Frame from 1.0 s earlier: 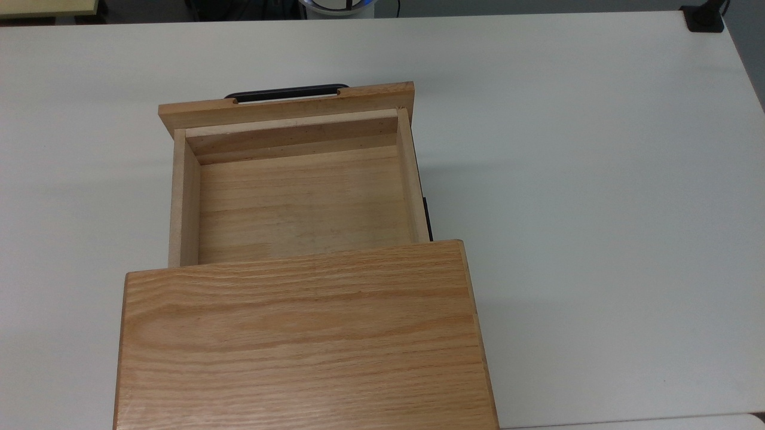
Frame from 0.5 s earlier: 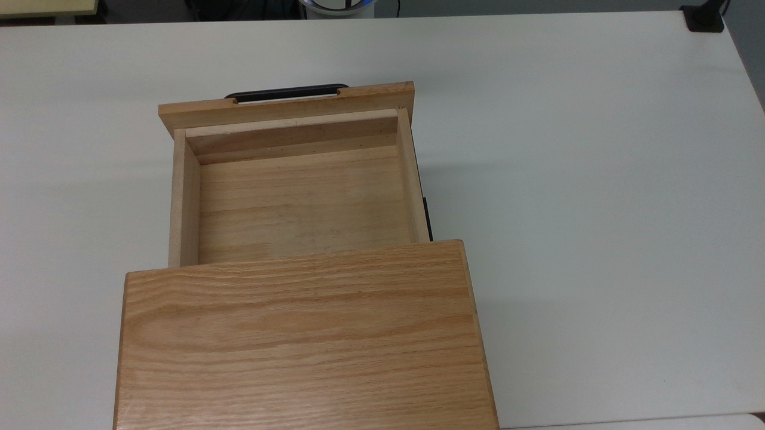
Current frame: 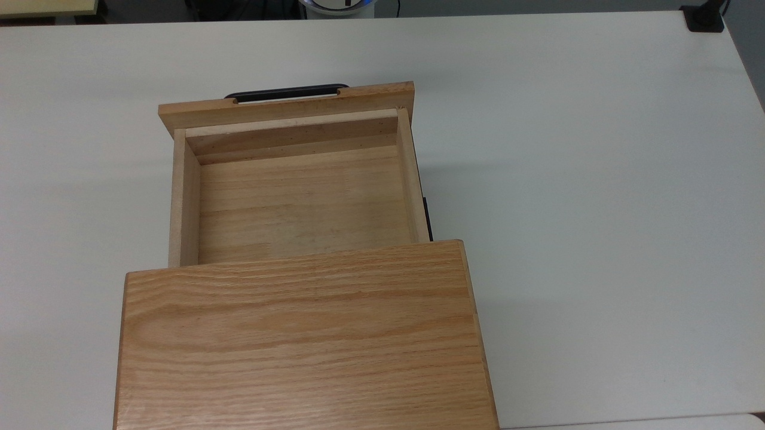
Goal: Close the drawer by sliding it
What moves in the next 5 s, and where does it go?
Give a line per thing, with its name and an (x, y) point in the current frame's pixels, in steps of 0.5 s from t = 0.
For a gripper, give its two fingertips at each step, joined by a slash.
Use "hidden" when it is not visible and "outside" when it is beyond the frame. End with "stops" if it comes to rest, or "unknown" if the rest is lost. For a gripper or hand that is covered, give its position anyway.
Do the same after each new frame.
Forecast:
wooden drawer with black handle: (296, 193) (296, 193) (296, 193) (297, 196) (300, 253) (305, 318) (308, 372) stops
gripper: outside/(347, 2) (289, 1)/(339, 4) (303, 15)/(314, 15) (295, 93)/(301, 93) (296, 155)/(303, 155) (292, 217)/(299, 218) (296, 265)/(304, 266) (294, 261)/(302, 262) (285, 103)/(310, 105) (266, 3)/(334, 8) (262, 5)/(329, 11)

